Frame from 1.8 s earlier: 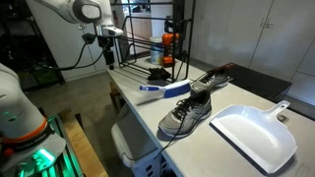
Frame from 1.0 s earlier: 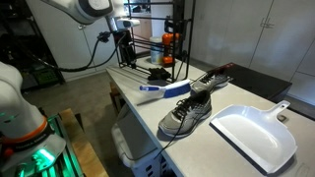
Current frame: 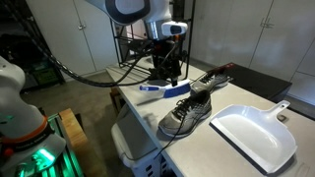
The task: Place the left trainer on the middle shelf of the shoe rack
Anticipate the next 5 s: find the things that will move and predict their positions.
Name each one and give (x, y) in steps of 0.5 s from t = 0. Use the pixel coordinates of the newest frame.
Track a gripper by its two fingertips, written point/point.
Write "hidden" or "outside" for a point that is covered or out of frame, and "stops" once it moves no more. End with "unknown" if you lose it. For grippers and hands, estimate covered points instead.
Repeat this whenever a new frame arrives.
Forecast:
grey trainer with black laces: (186, 115) (186, 115) (186, 115) (186, 115) (186, 115) (186, 115) (187, 115) (186, 108) (174, 93) (154, 82) (140, 74)
gripper: (175, 87)/(163, 81) (178, 87)/(165, 80) (185, 92)/(171, 84) (195, 104)/(180, 94) (198, 103)/(184, 93) (197, 102)/(186, 94) (196, 103)/(192, 100) (197, 96)/(195, 95) (181, 76)/(179, 76) (157, 65)/(155, 65) (136, 58)/(134, 58)

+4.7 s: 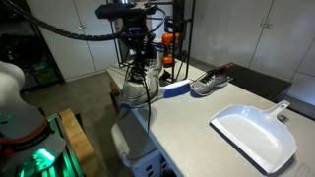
grey trainer with black laces: (143, 79) (138, 70) (132, 61) (128, 52) (129, 40) (133, 38) (138, 36) (142, 34) stops
gripper: (142, 61)/(140, 61) (137, 60)/(135, 60) (127, 53)/(125, 53) (115, 42)/(113, 42) (114, 34)/(113, 35) (118, 30)/(117, 31) (123, 31)/(122, 31) (130, 30)/(130, 31) (131, 30)/(130, 31) (134, 28)/(130, 32) (135, 25)/(126, 33)

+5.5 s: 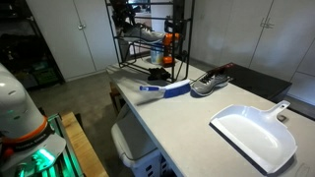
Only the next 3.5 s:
gripper: (134, 25)/(126, 33) (133, 26)/(126, 33) (135, 24)/(130, 33) (135, 24)/(132, 34) (131, 20)/(129, 31) (126, 14)/(121, 25) (112, 2)/(97, 10) outside

